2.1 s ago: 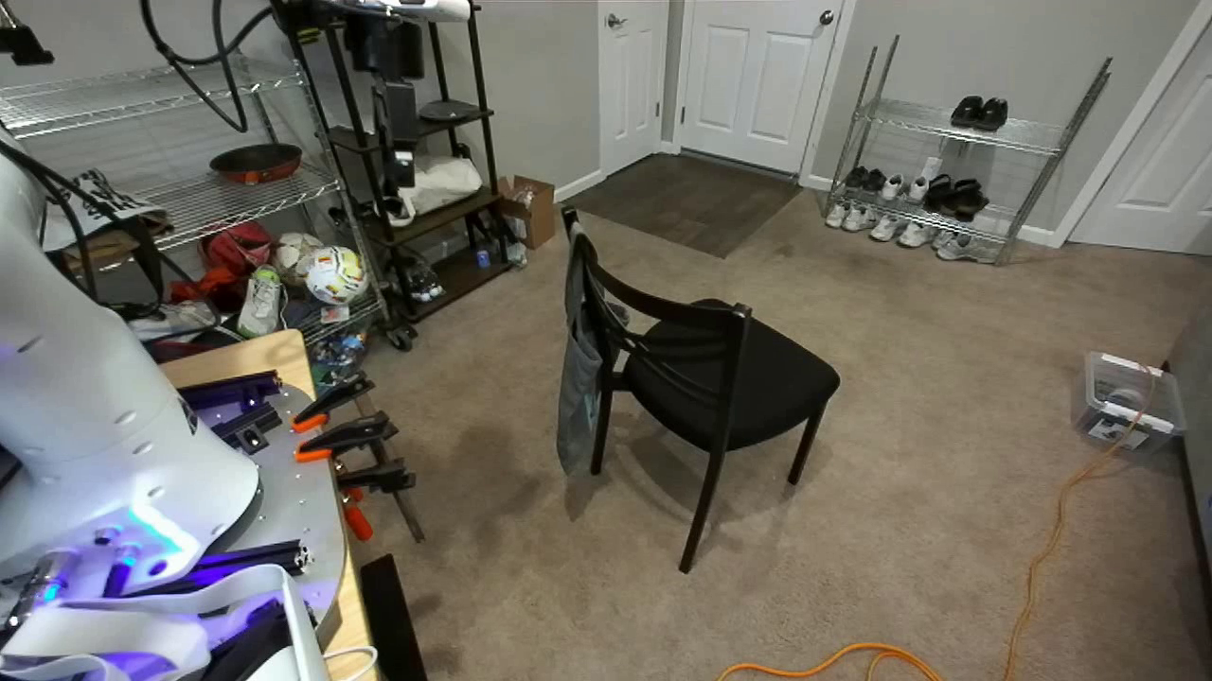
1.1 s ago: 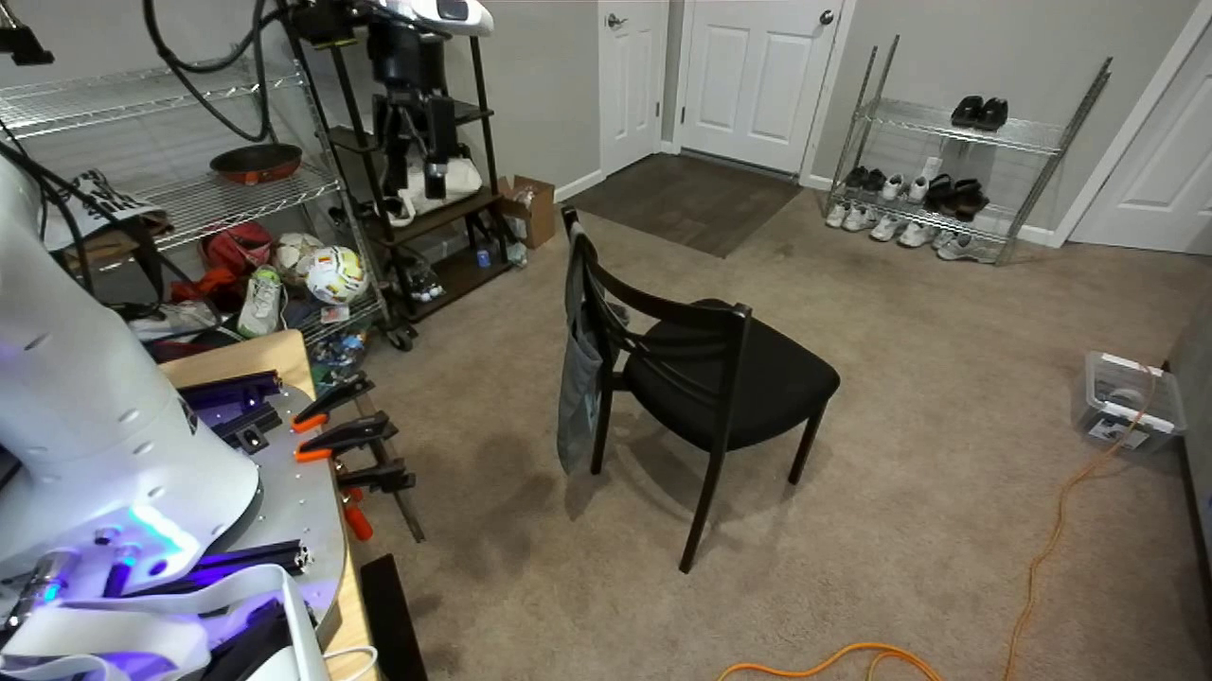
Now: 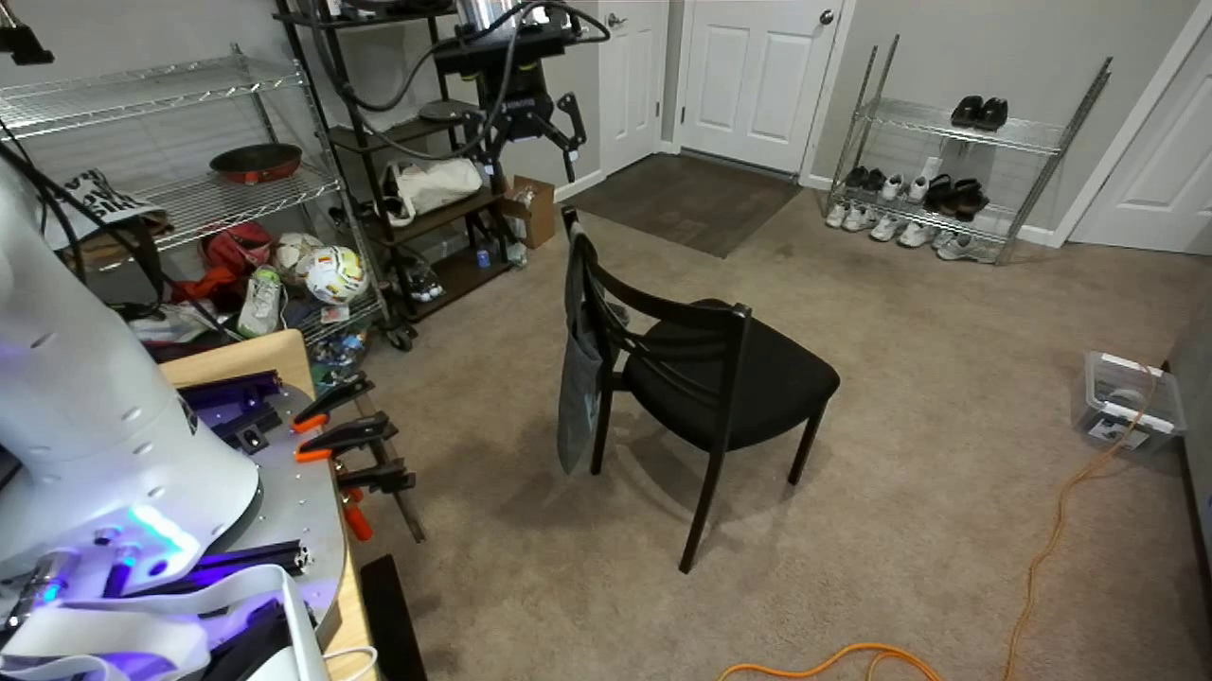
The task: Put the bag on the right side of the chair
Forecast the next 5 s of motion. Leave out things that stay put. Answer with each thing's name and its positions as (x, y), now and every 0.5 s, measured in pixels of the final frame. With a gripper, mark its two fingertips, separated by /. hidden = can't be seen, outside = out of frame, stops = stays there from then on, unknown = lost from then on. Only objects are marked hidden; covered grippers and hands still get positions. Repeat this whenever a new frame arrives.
gripper: (569, 183)/(507, 193) (585, 162)/(532, 181) (594, 140)/(550, 166) (595, 142)/(551, 167) (592, 150)/(549, 174) (591, 186)/(550, 206) (591, 224)/(552, 240) (596, 224)/(558, 239) (595, 227)/(558, 243) (588, 235)/(565, 244) (584, 233)/(573, 238)

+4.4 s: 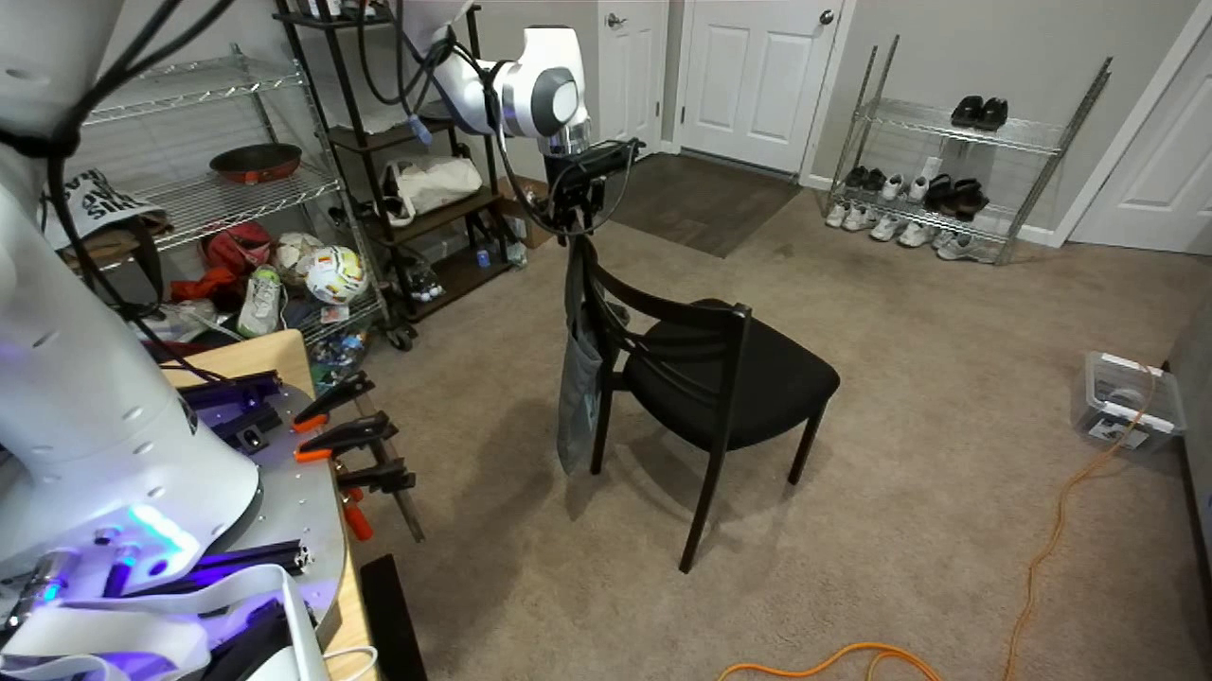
grey tote bag: (581, 363) (581, 361) (581, 363) (580, 363) (581, 363) (579, 361) (575, 358) (575, 353) (571, 333) (573, 329) (558, 304)
gripper: (589, 233)/(563, 244) (584, 234)/(574, 238) (593, 226)/(567, 237) (599, 217)/(562, 233) (598, 215)/(567, 230) (587, 223)/(572, 230) (582, 224)/(574, 228) (580, 220)/(574, 224) (586, 180)/(583, 181) (578, 169)/(576, 171) (547, 148)/(545, 150)

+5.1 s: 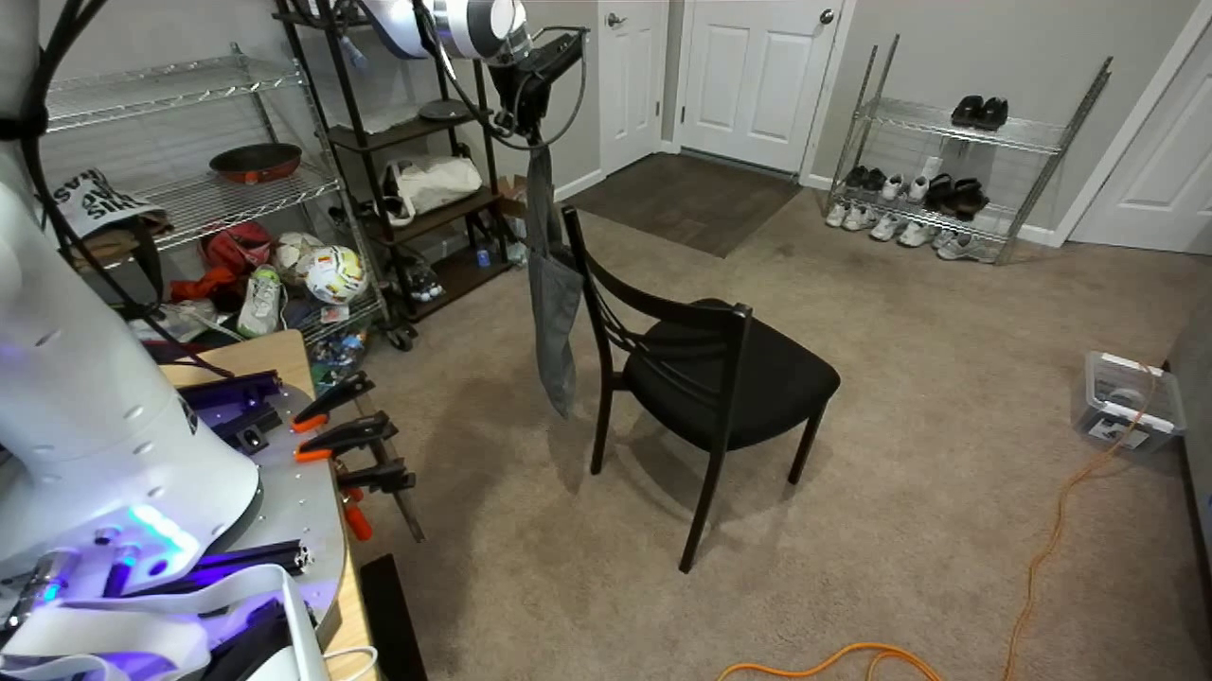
grey tote bag: (553, 295) (526, 281) (519, 300) (517, 301) (522, 321) (533, 341) (555, 363) (583, 385) (612, 408) (620, 442) (624, 478)
gripper: (537, 143)/(535, 145) (513, 147)/(511, 149) (500, 121)/(499, 122) (494, 116)/(492, 117) (498, 134)/(495, 134) (513, 148)/(510, 148) (537, 190)/(534, 189) (575, 225)/(572, 225) (605, 256)/(601, 256) (627, 293)/(623, 294) (636, 289)/(631, 289)

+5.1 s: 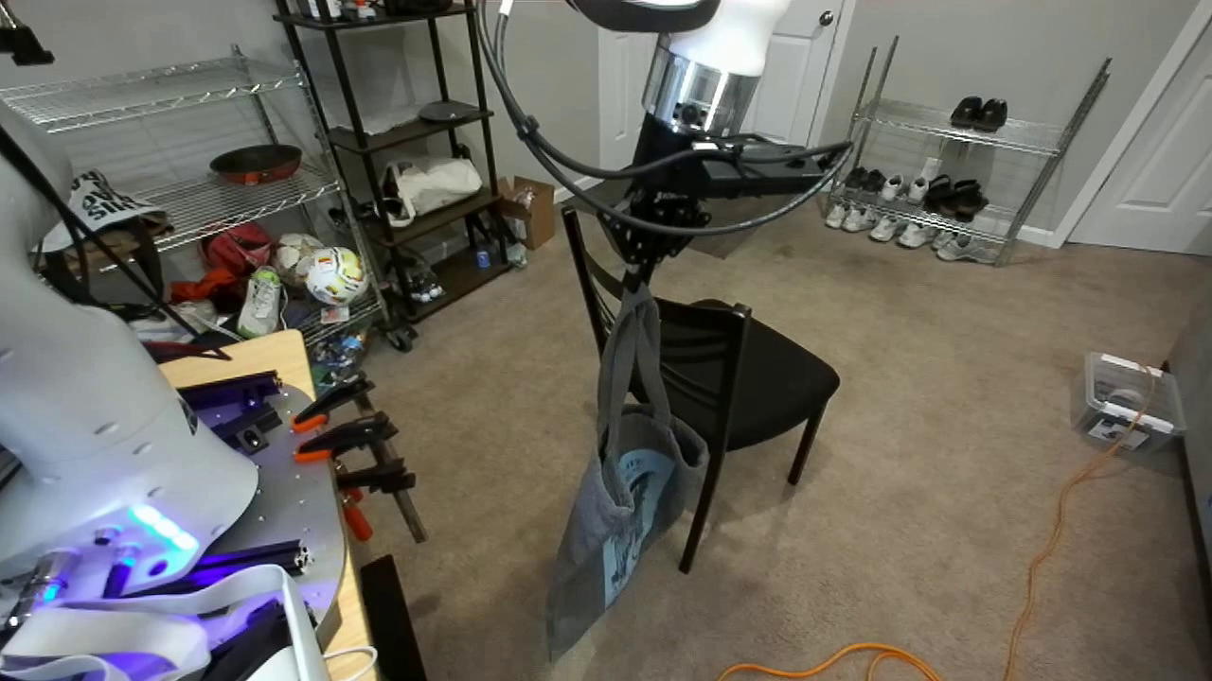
grey tote bag: (625, 482) (628, 428) (620, 503) (656, 472) (688, 462) (721, 452) (734, 458) (719, 486) (743, 462) (770, 475) (756, 447)
gripper: (636, 289)/(631, 289) (636, 289)/(631, 289) (638, 296)/(634, 297) (672, 338)/(666, 338) (715, 353)/(710, 354) (764, 322)/(759, 322) (775, 314)/(771, 315) (775, 315)/(771, 316) (798, 305)/(794, 306) (815, 293)/(812, 294) (816, 275)/(813, 276)

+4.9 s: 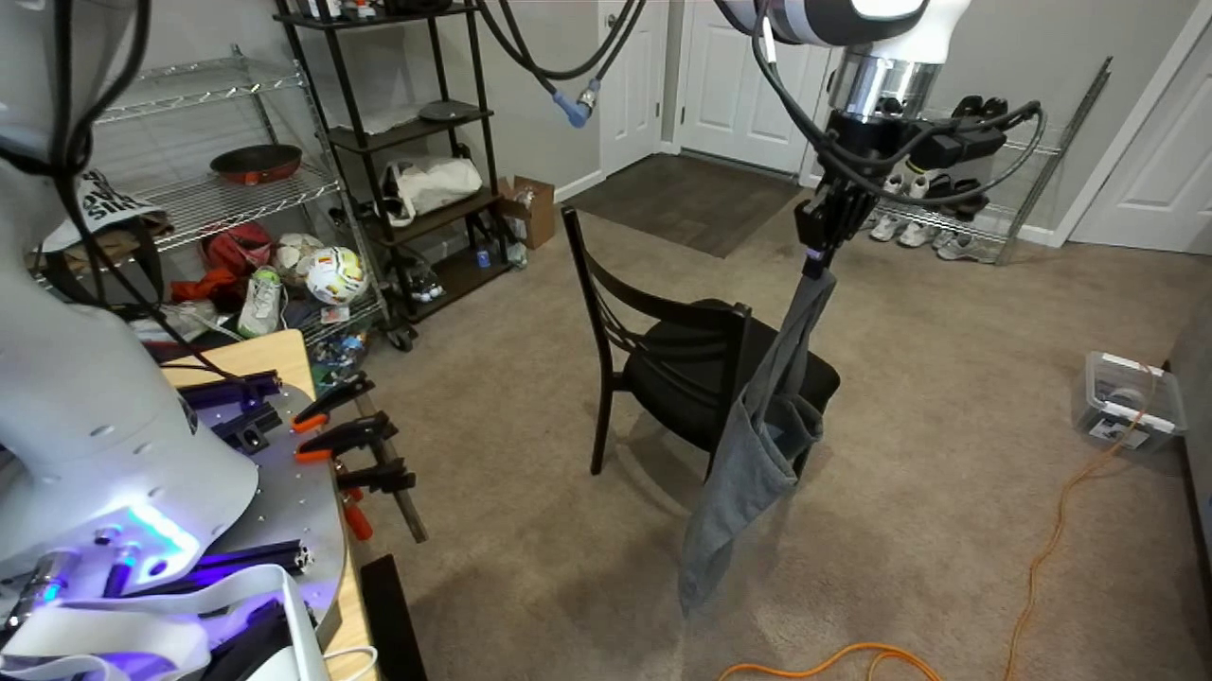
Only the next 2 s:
grey tote bag: (756, 450) (761, 424) (741, 420) stops
gripper: (815, 277)/(812, 278) (792, 265)/(790, 265) (773, 248)/(771, 248) (761, 249)/(758, 250) (753, 250)/(750, 251)

